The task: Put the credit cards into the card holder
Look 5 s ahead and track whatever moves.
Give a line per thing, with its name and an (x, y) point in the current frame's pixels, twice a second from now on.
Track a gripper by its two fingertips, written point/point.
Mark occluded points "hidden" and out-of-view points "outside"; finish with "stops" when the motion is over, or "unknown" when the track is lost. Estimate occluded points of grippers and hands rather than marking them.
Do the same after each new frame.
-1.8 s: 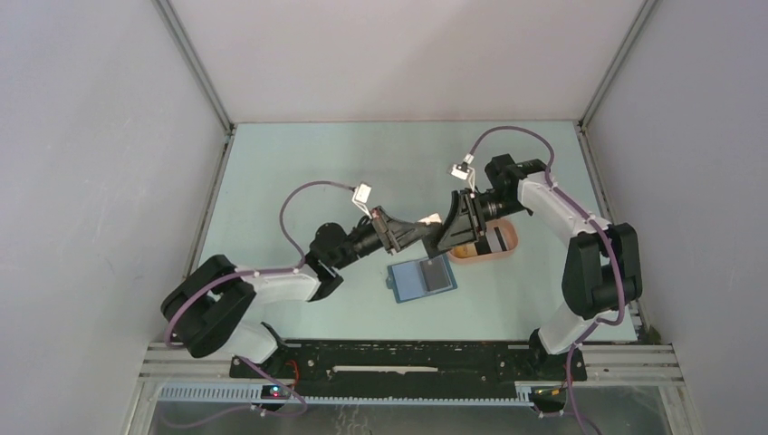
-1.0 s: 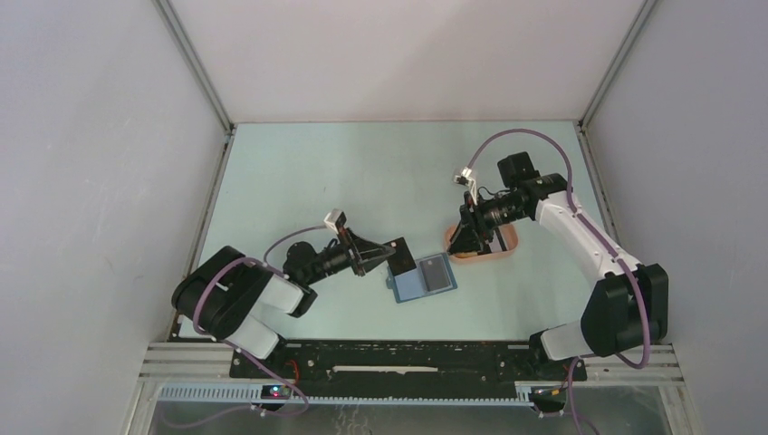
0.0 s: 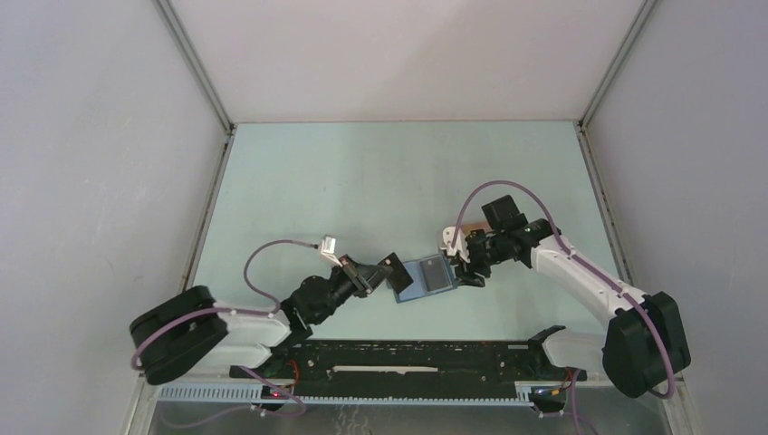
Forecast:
black credit card: (396, 273) (401, 274) (406, 275) (409, 272) (410, 272) (412, 273) (414, 276) (418, 279) stops
robot's left gripper: (391, 266)/(391, 266) (387, 269)/(387, 269) (402, 267)/(402, 267) (406, 265)/(406, 265) (408, 265)/(408, 265) (408, 266)/(408, 266) (412, 268)/(412, 268) (415, 271)/(415, 271) stops
robot's right gripper: (452, 284)/(450, 266) (449, 281)/(447, 275) (450, 282)/(449, 279) stops

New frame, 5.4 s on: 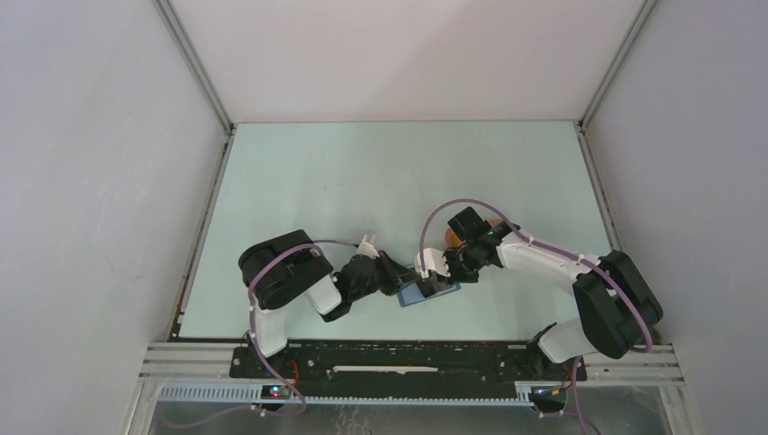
black credit card: (425, 281) (427, 282) (428, 282) (431, 284) hidden hidden hidden (444, 278) stops
robot's left gripper: (421, 275)/(421, 275) (422, 276)/(422, 276) (424, 275)/(424, 275) (424, 276)/(425, 275) (424, 277)/(425, 276) (425, 277)/(426, 275) (425, 277)/(428, 274) (423, 274)/(426, 271) (414, 267)/(418, 265) (380, 248)/(393, 250) (334, 231)/(363, 240)
robot's right gripper: (450, 283)/(450, 282) (450, 284)/(449, 284) (450, 284)/(450, 284) (442, 284)/(442, 283) (417, 301)/(417, 301) (414, 293)/(414, 293) (422, 284)/(422, 284) (429, 278)/(429, 278) (438, 276)/(438, 274) (457, 250)/(459, 238) (480, 209)/(491, 186)

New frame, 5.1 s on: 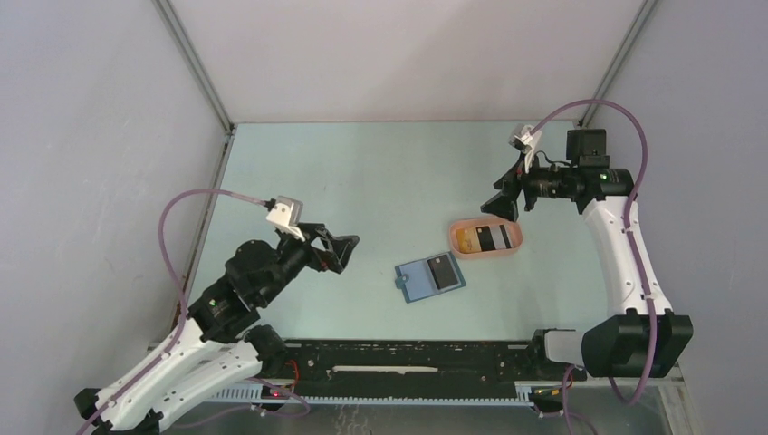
robot's left gripper: (327, 225)/(357, 235) (301, 215)/(333, 222) (296, 222)/(329, 227) stops
robot's right gripper: (481, 207)/(493, 187) (489, 176)/(502, 158) (487, 180)/(502, 169) (480, 196)/(496, 190) (473, 214)/(486, 214) (470, 229)/(481, 230) (466, 234)/(476, 236) (468, 233)/(479, 234) (471, 233)/(483, 234) (467, 237)/(478, 237) (460, 237)/(468, 238)

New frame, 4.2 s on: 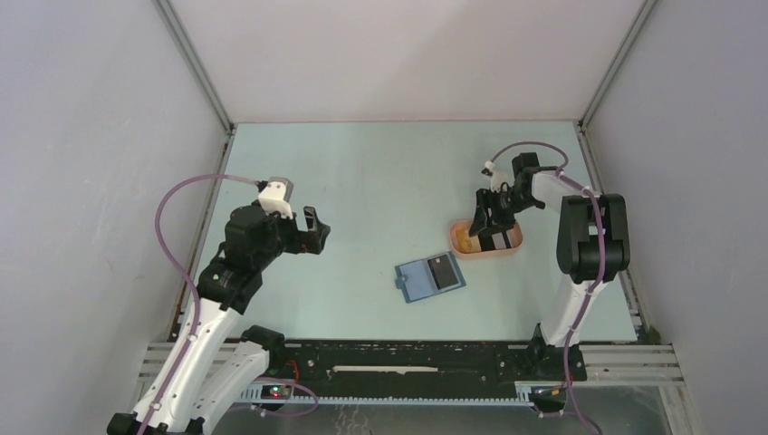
blue card holder: (430, 276) (430, 276) (429, 277) (428, 278) (427, 280) (427, 280) (427, 280) (427, 281) (425, 284) stops
pink oval tray: (486, 237) (486, 237) (485, 237) (483, 237) (480, 237) (480, 237) (480, 237) (477, 237) (470, 239) (465, 239) (462, 240)
gold credit card: (469, 240) (469, 240) (469, 240) (465, 240) (462, 240) (462, 240) (462, 240) (459, 241) (452, 243) (447, 244) (444, 245)
silver card with black stripe: (497, 237) (497, 237) (496, 237) (493, 237) (491, 238) (491, 238) (490, 238) (486, 238) (478, 239) (472, 239) (468, 240)
robot's right gripper: (471, 234)/(482, 235) (465, 238)/(474, 239) (462, 237)/(471, 238) (464, 237)/(475, 238) (458, 236)/(466, 238) (462, 235)/(472, 237) (472, 230)/(487, 231) (459, 235)/(472, 236) (449, 238)/(460, 240) (446, 236)/(454, 239) (444, 235)/(447, 237)

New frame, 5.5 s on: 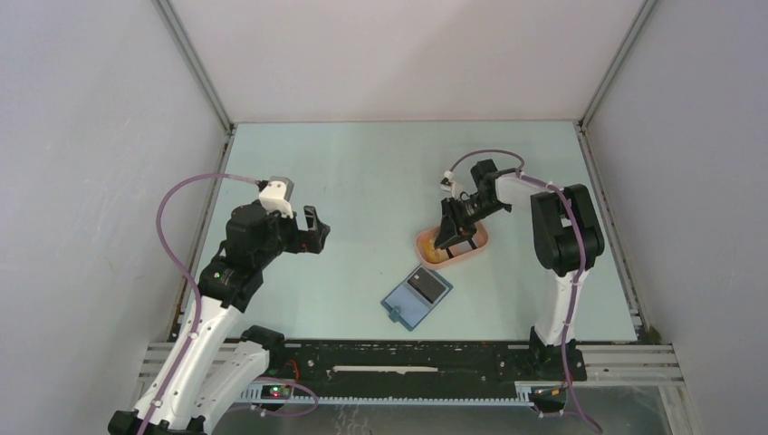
black credit card: (426, 285) (426, 285) (425, 286) (421, 291) (419, 296) (417, 302) stops
blue card holder: (416, 297) (416, 297) (415, 299) (414, 306) (413, 313) (413, 318) stops
pink oval tray: (452, 244) (452, 244) (448, 244) (439, 248) (431, 253) (425, 257) (423, 258) (430, 254) (435, 250) (441, 246) (445, 243)
gold credit card: (434, 250) (434, 250) (430, 250) (422, 255) (414, 260) (409, 265) (408, 266) (414, 262) (419, 258) hidden hidden
silver card with black stripe: (460, 244) (460, 244) (454, 244) (446, 248) (438, 252) (432, 256) (431, 257) (438, 254) (444, 250) (449, 245) (454, 240)
robot's left gripper: (295, 223)/(327, 227) (295, 223)/(327, 227) (295, 223)/(328, 227) (295, 223)/(328, 227) (295, 223)/(328, 227) (316, 229)/(339, 230) (372, 278)/(376, 277) (390, 277)/(392, 276) (402, 269)/(404, 268) (408, 262)/(410, 262) (410, 259)/(412, 258)
robot's right gripper: (436, 245)/(441, 246) (439, 243)/(449, 243) (429, 246)/(438, 246) (422, 245)/(428, 248) (412, 255)/(418, 257) (408, 261)/(413, 261) (408, 261)/(413, 262) (415, 259)/(424, 257) (418, 253)/(426, 252) (414, 252)/(419, 252) (417, 254)/(426, 251)

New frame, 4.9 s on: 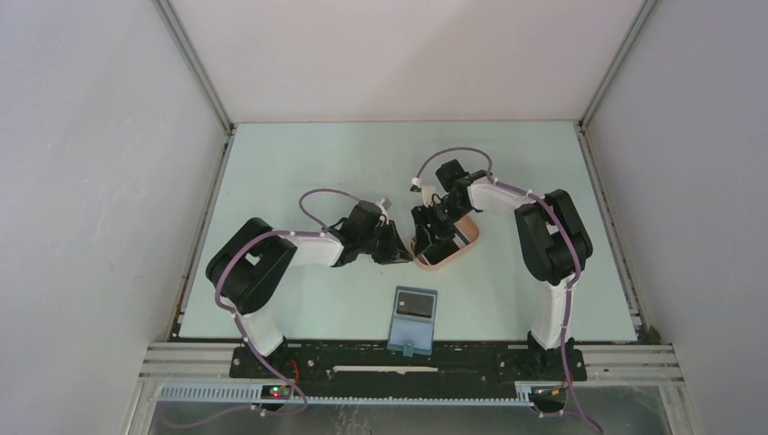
robot's right gripper: (416, 255)/(426, 252) (428, 245)/(431, 244) (441, 238)/(441, 238) (443, 238)/(443, 238) (440, 242)/(442, 243) (429, 248)/(433, 249) (424, 251)/(428, 252) (431, 245)/(434, 247) (436, 243)/(438, 244) (442, 242)/(442, 242) (450, 231)/(450, 231)

